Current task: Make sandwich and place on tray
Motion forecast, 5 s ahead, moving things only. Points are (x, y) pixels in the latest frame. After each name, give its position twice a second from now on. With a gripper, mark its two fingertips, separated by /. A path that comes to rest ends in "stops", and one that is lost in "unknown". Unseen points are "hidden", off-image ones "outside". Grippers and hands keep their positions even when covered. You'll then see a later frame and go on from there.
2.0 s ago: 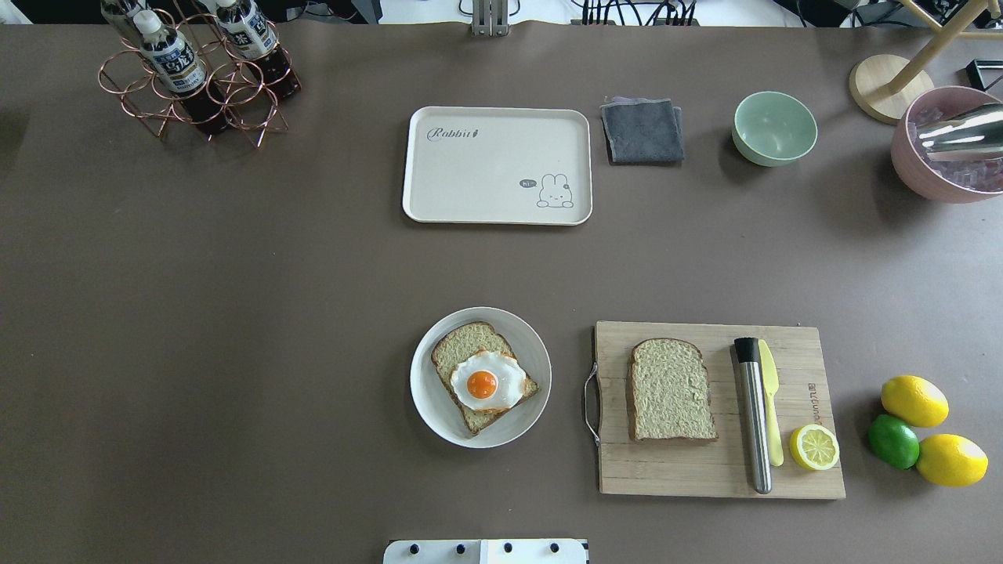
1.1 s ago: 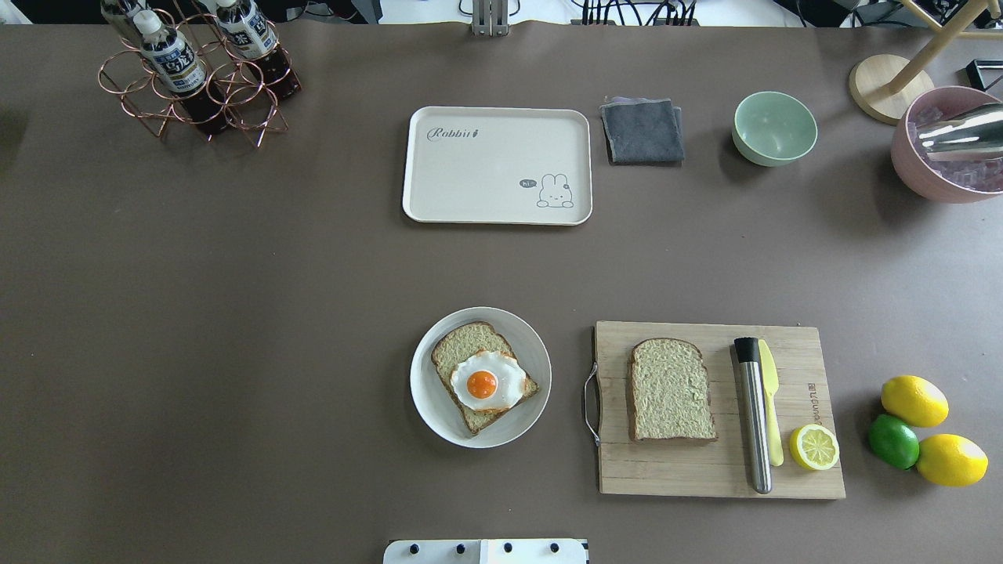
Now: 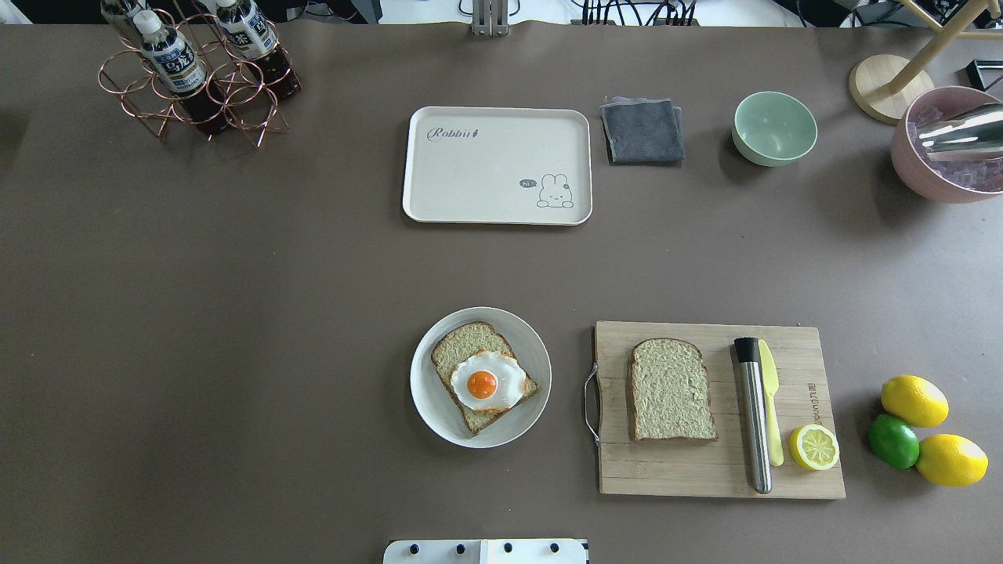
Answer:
robot's left gripper: outside outside outside outside outside outside outside outside outside outside outside/(33, 134)
robot's right gripper: outside outside outside outside outside outside outside outside outside outside (946, 132)/outside

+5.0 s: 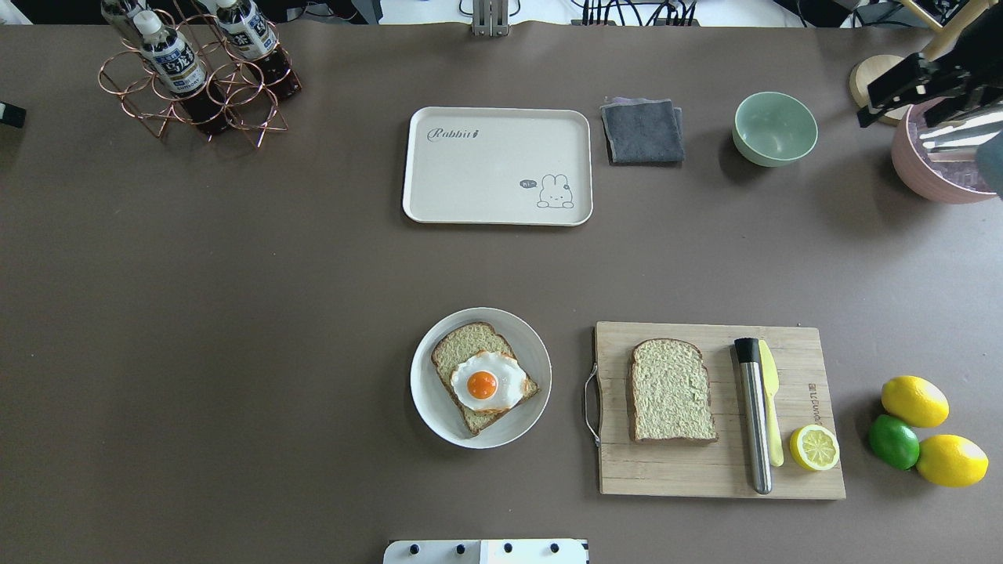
robot's left gripper: outside/(38, 133) (79, 125)/(127, 146) (122, 130)/(167, 145) (131, 142)/(176, 153) (154, 150)/(200, 151) (169, 158)/(214, 157) stops
robot's right gripper: (933, 129)/(998, 125) (754, 130)/(818, 130) (696, 157)/(757, 157) (675, 225)/(734, 231) (701, 286)/(760, 291) (697, 338)/(754, 341) (676, 368)/(732, 370) (673, 375)/(725, 377) (679, 379)/(719, 380) stops

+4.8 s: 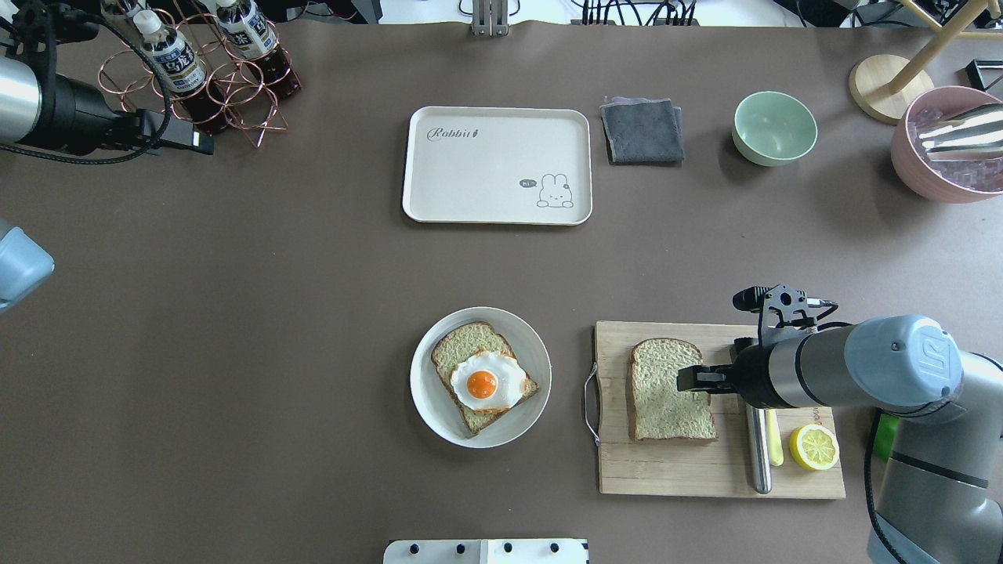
plain bread slice: (671, 390) (671, 390) (665, 391) (662, 378) (648, 359) (599, 339) (539, 337) (507, 352) (496, 360) (491, 367) (486, 373)
robot's right gripper: (681, 383)/(716, 384) (684, 385)/(717, 386) (696, 385)/(700, 385) (688, 371)/(693, 372) (679, 349)/(682, 349) (623, 329)/(625, 330) (564, 334)/(567, 335) (544, 345)/(546, 346) (519, 350)/(522, 351) (518, 363)/(521, 363) (519, 369)/(523, 370)

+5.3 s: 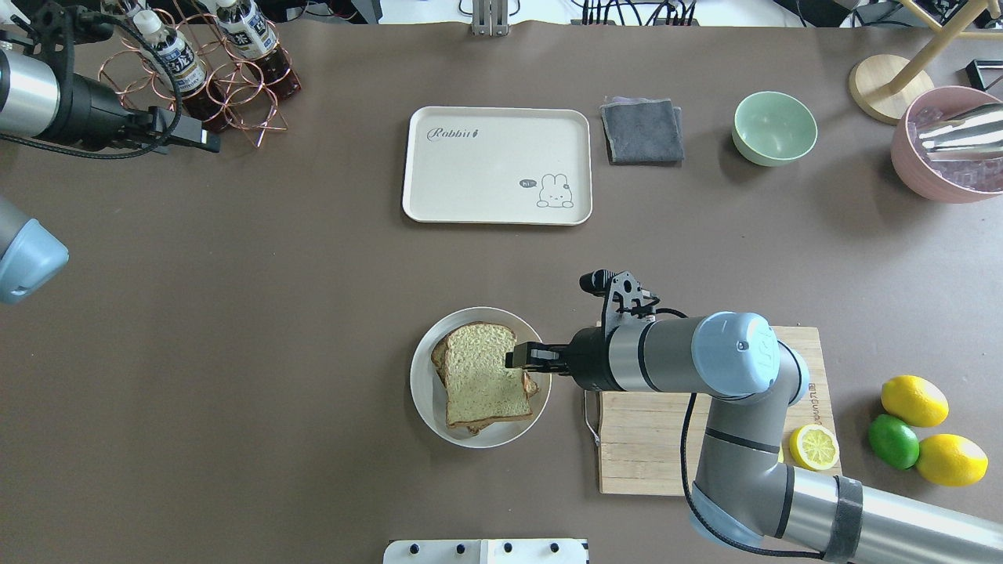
robot's left gripper: (183, 157)/(227, 155) (188, 157)/(233, 155) (263, 190)/(309, 184) (352, 253)/(400, 245) (399, 299)/(444, 291) (405, 333)/(448, 328) (406, 357)/(442, 354) (409, 372)/(440, 371) (415, 381)/(440, 380) stops
robot's right gripper: (517, 365)/(525, 366) (502, 346)/(546, 353) (523, 310)/(572, 321) (579, 252)/(632, 272) (669, 219)/(727, 227) (749, 222)/(810, 217) (815, 221)/(877, 211) (828, 218)/(891, 209) (833, 213)/(896, 204) stops

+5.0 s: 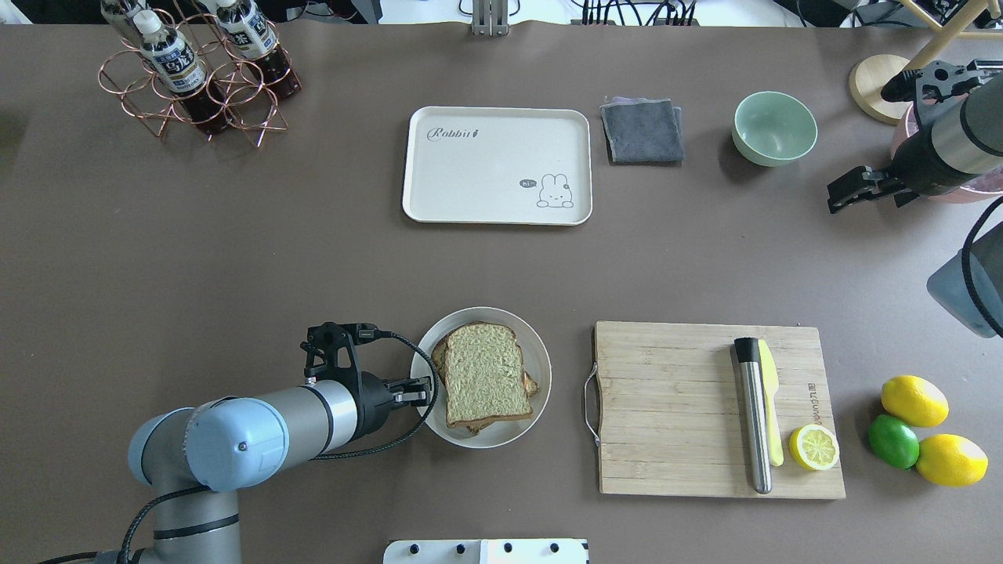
plain bread slice: (486, 374) (483, 392) (480, 410) (479, 425) (489, 414) (506, 382) (522, 350) (531, 336) (538, 282) (540, 228) (535, 203)
round white plate: (481, 378) (483, 378) (485, 378) (488, 377) (495, 366) (501, 339) (506, 312) (510, 299) (510, 251) (507, 202) (502, 178)
bread slice with egg topping: (483, 376) (485, 377) (488, 378) (491, 378) (500, 366) (505, 338) (511, 310) (514, 298) (514, 251) (509, 202) (503, 179)
fried egg: hidden hidden hidden (494, 392) (503, 381) (512, 352) (520, 322) (525, 309) hidden hidden hidden
robot's left gripper: (422, 384)/(438, 383) (432, 383)/(433, 383) (431, 380)/(433, 380) (429, 371)/(431, 371) (434, 361)/(435, 361) (431, 350)/(433, 350) (439, 340)/(441, 339) (457, 319)/(459, 317) (463, 287)/(465, 285) (471, 236)/(472, 235) (470, 199)/(471, 198)

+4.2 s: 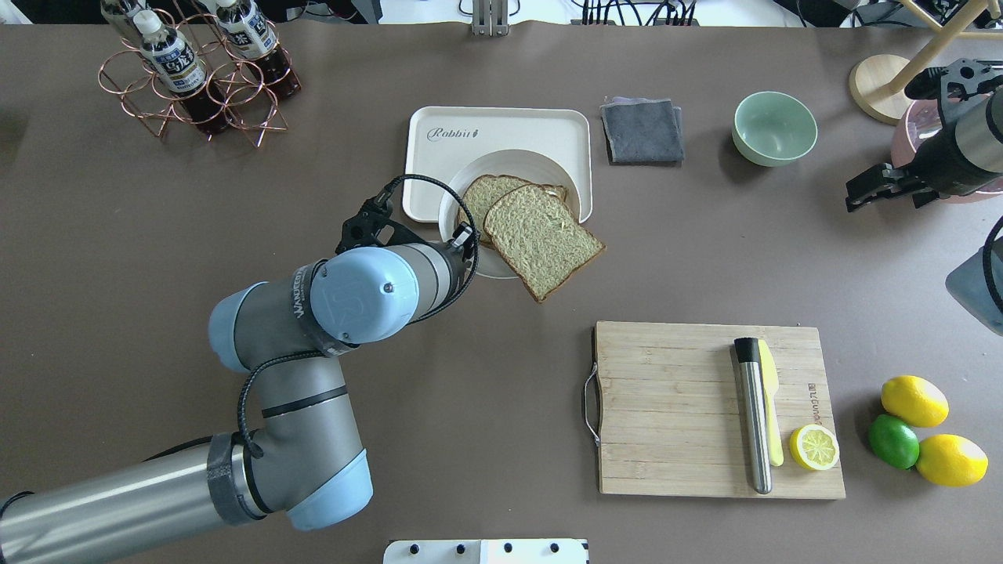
plain bread slice: (542, 241) (537, 217) (533, 192) (528, 169) stops
round white plate: (509, 215) (504, 191) (500, 167) (495, 146) stops
bread slice with egg topping: (512, 215) (507, 191) (501, 168) (495, 147) stops
robot's left gripper: (468, 263)/(469, 262) (471, 213)/(472, 212) (466, 196)/(467, 194) (463, 193)/(464, 192) (460, 198)/(468, 188) (445, 195)/(478, 153) (397, 197)/(437, 155) (303, 211)/(357, 189) (213, 189)/(272, 185) (165, 188)/(223, 182) (19, 181)/(70, 187)
robot's right gripper: (851, 205)/(915, 200) (851, 205)/(915, 200) (850, 204)/(913, 199) (850, 204)/(913, 199) (850, 204)/(913, 199) (852, 202)/(916, 196) (856, 198)/(920, 194) (875, 191)/(939, 187) (944, 196)/outside outside outside

